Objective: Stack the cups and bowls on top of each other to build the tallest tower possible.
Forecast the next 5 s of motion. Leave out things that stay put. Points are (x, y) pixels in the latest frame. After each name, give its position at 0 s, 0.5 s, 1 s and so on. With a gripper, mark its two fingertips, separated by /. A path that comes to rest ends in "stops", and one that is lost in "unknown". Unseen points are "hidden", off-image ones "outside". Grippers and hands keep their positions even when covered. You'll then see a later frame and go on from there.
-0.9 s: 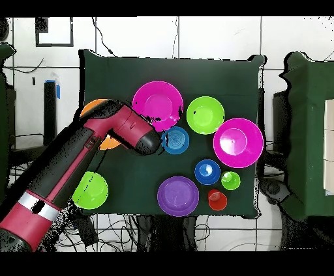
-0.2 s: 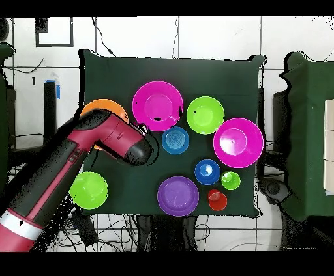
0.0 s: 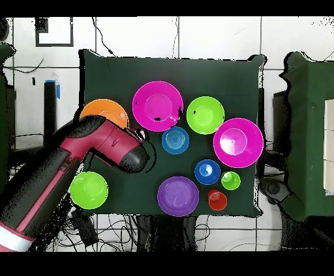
robot gripper: (124, 131)/(137, 133) (112, 140)/(126, 142) (114, 144)/(127, 146) (124, 141)/(137, 144) (127, 139)/(141, 142) (123, 136)/(136, 140) (120, 135)/(133, 139) (120, 131)/(133, 134) (119, 127)/(133, 131) stops

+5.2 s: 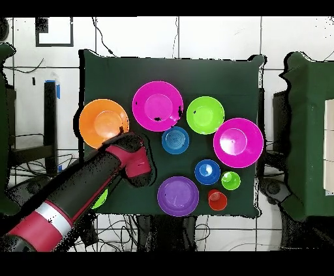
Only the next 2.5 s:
orange bowl: (104, 123) (103, 123) (103, 123) (96, 133) (89, 148) (92, 147)
robot gripper: (122, 128)/(130, 130) (123, 126)/(129, 128) (122, 126)/(128, 128) (115, 134)/(120, 136) (105, 144)/(110, 146) (109, 143)/(114, 144)

